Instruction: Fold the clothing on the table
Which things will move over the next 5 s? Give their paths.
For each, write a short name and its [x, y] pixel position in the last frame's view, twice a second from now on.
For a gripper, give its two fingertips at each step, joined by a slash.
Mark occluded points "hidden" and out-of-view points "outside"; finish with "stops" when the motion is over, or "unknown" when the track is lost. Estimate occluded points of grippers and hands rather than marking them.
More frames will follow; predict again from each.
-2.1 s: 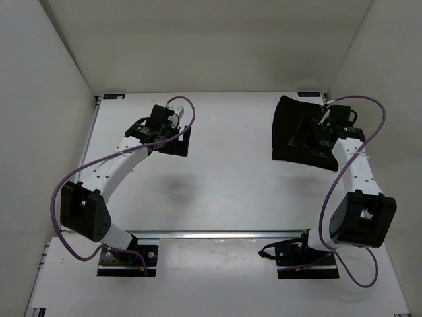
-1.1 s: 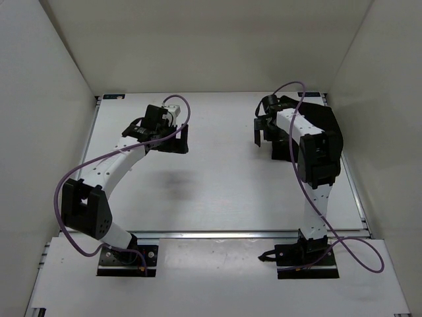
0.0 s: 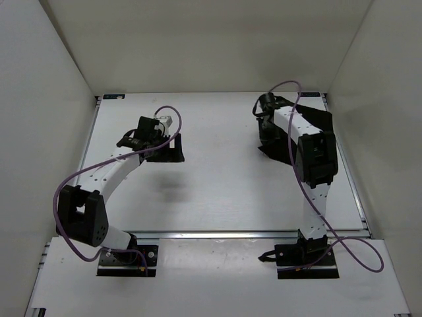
black cloth garment: [299, 132] [191, 118] [214, 177] [217, 178] [215, 180] [216, 177] [220, 133] [221, 130] [219, 160] [216, 170] [215, 171]
robot's left gripper: [164, 158]/[184, 158] [153, 138]/[175, 137] [175, 178]/[195, 179] [187, 195]/[205, 196] [195, 202]/[205, 202] [197, 196]/[197, 196] [193, 104]/[193, 104] [185, 106]/[185, 106] [175, 124]/[175, 124] [182, 146]/[182, 146] [172, 113]/[191, 110]
robot's right gripper: [263, 145]/[263, 145] [221, 105]/[221, 105] [251, 195]/[251, 195] [256, 185]/[256, 185] [253, 192]/[253, 192] [255, 192]/[255, 192] [253, 107]/[253, 107] [269, 132]/[269, 132] [269, 147]/[269, 147] [253, 146]/[254, 147] [250, 114]/[259, 118]

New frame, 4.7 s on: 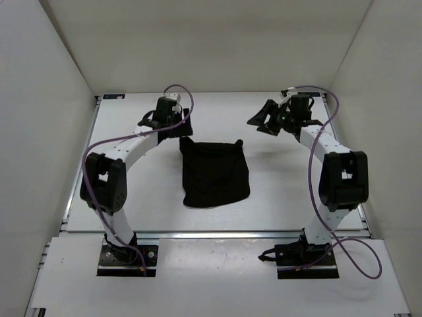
black cloth garment: [215, 173] [214, 169] [214, 169] [214, 169] [213, 169] [216, 144] [204, 147] [186, 167] [179, 174] [179, 175] [179, 180]
robot's left gripper: [175, 133]/[192, 131] [170, 128]/[190, 126] [170, 139]/[188, 136] [175, 139]/[190, 135] [185, 139]/[188, 138] [188, 117]/[189, 117] [193, 83]/[193, 83] [176, 171]/[176, 171] [172, 174]/[172, 174] [176, 177]/[177, 177] [165, 187]/[182, 184]
robot's right gripper: [249, 123]/[257, 128] [247, 127]/[258, 130] [231, 130]/[240, 129] [232, 132]/[238, 131] [235, 132]/[235, 132] [244, 112]/[244, 112] [266, 72]/[266, 72] [256, 178]/[256, 178] [225, 172]/[232, 170] [226, 196]/[235, 193] [223, 196]/[230, 193]

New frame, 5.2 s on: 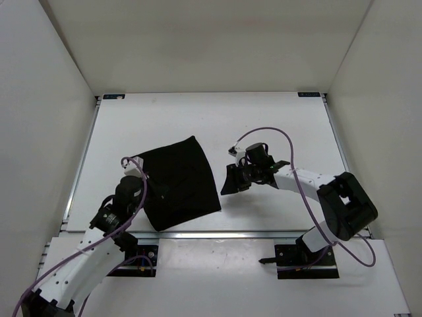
black cloth garment: [178, 184] [178, 184] [180, 180] [194, 174] [206, 173] [214, 173] [214, 173] [215, 170] [217, 158] [222, 131] [214, 165]
robot's left gripper: [168, 185]/[169, 185] [159, 175]/[159, 175] [151, 180]/[151, 179] [158, 174]/[159, 174] [180, 158]/[181, 157] [173, 140]/[187, 137] [175, 146]/[188, 143] [178, 142]/[187, 140] [186, 136]/[186, 136] [189, 82]/[189, 82] [179, 168]/[179, 168]
robot's right gripper: [221, 193]/[225, 192] [201, 166]/[201, 166] [197, 169]/[197, 169] [235, 157]/[235, 157] [232, 171]/[232, 171] [241, 142]/[254, 143] [241, 144]/[251, 145] [241, 140]/[247, 140] [246, 133]/[246, 133] [268, 78]/[268, 78] [254, 172]/[254, 172]

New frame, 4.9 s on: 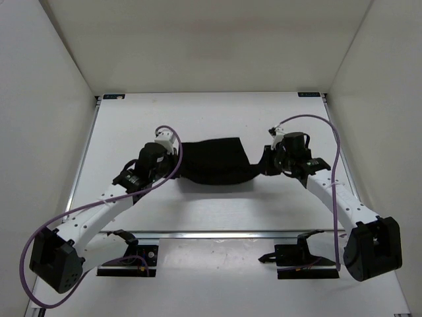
black cloth garment: [214, 162] [212, 174] [212, 164] [212, 164] [212, 163] [217, 155] [222, 147] [224, 143] [219, 150] [213, 157] [210, 160]
robot's left gripper: [184, 164]/[184, 164] [172, 165]/[172, 165] [171, 155]/[176, 154] [171, 145]/[186, 144] [183, 163]/[184, 163] [183, 162]/[183, 162] [191, 160]/[191, 160] [210, 160]/[210, 160] [210, 161]/[210, 161] [205, 165]/[205, 165] [198, 168]/[198, 168]
robot's right gripper: [255, 169]/[255, 169] [241, 151]/[241, 151] [242, 148]/[242, 148] [244, 146]/[255, 147] [242, 162]/[252, 163] [242, 163]/[243, 163] [247, 149]/[247, 149] [223, 137]/[223, 137] [214, 158]/[215, 158] [221, 138]/[230, 138] [226, 164]/[227, 164]

